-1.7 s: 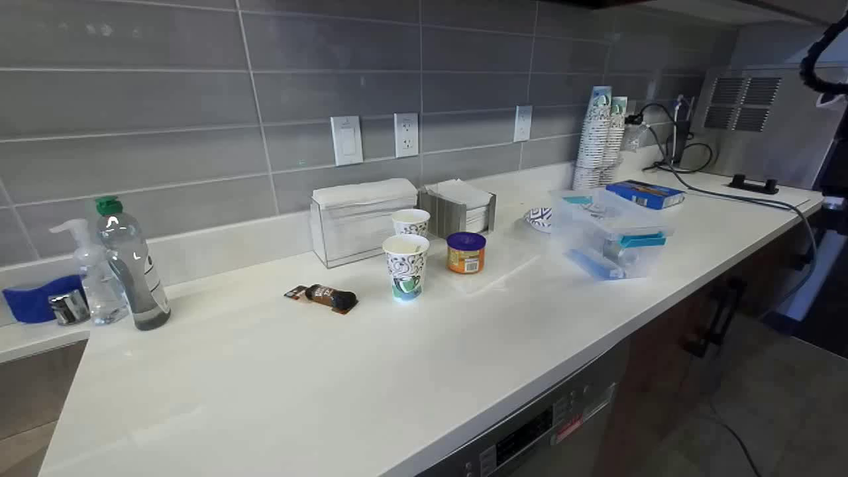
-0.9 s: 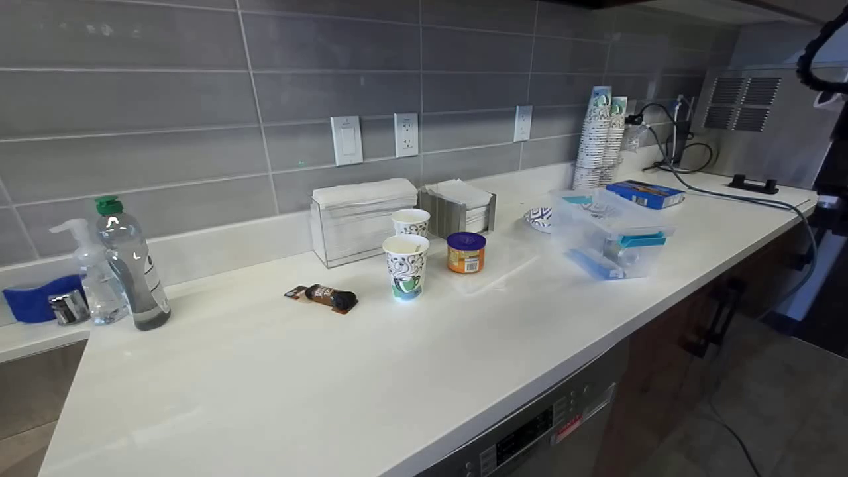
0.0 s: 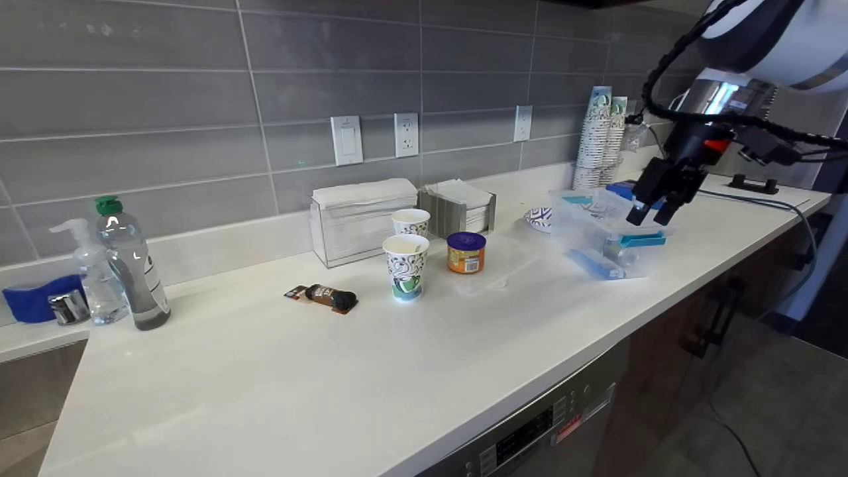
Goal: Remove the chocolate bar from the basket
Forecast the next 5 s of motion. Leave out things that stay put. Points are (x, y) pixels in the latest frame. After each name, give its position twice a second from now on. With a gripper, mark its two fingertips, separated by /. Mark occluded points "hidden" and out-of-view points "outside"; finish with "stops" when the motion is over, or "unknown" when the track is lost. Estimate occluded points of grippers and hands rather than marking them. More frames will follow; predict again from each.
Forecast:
gripper: (658, 223)/(634, 224) (638, 196)/(610, 197) (635, 209)/(610, 210) (632, 205)/(605, 205) (618, 198)/(596, 196) (616, 217)/(598, 215) (616, 239)/(602, 237) (610, 246)/(599, 244) (604, 253)/(596, 252) stops

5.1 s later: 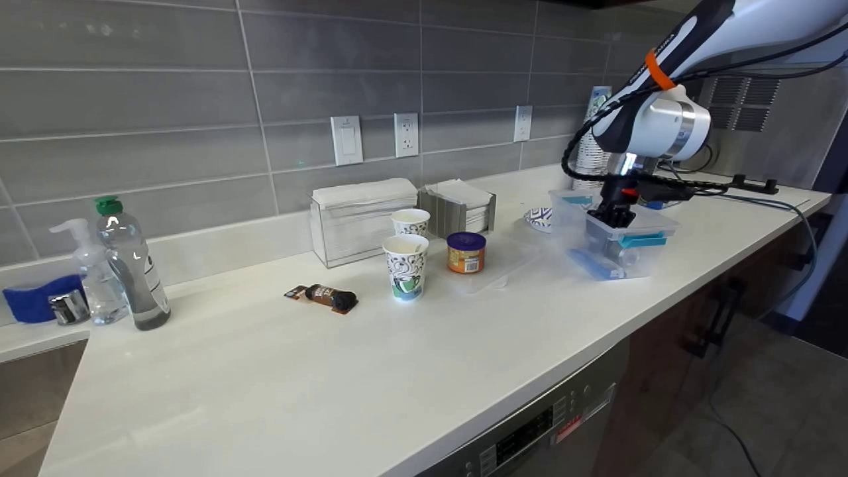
blue and white chocolate bar: (598, 262) (598, 262) (598, 262) (599, 262) (599, 262) (599, 262) (599, 262) (596, 262) (596, 262) (593, 257) (589, 223)
gripper: (602, 251)/(594, 252) (602, 251)/(594, 252) (601, 252)/(594, 253) (601, 253)/(594, 254) (602, 255)/(598, 256) (603, 254)/(595, 255) (601, 254)/(594, 254) (600, 256)/(593, 255) (597, 259)/(597, 259) (595, 249)/(594, 249) (583, 213)/(583, 213)

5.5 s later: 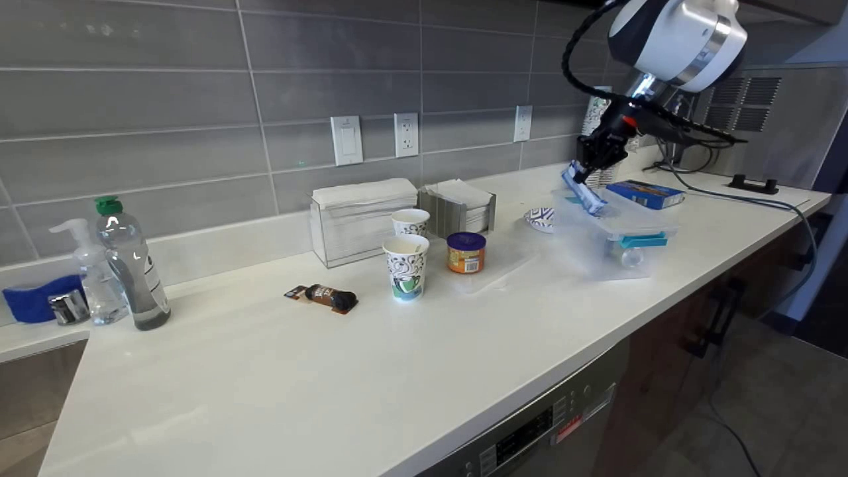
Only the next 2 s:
blue and white chocolate bar: (584, 191) (580, 204) (599, 267) (585, 304) (550, 315)
gripper: (578, 183)/(577, 183) (581, 192)/(581, 192) (601, 256)/(600, 256) (584, 293)/(584, 292) (540, 295)/(539, 295)

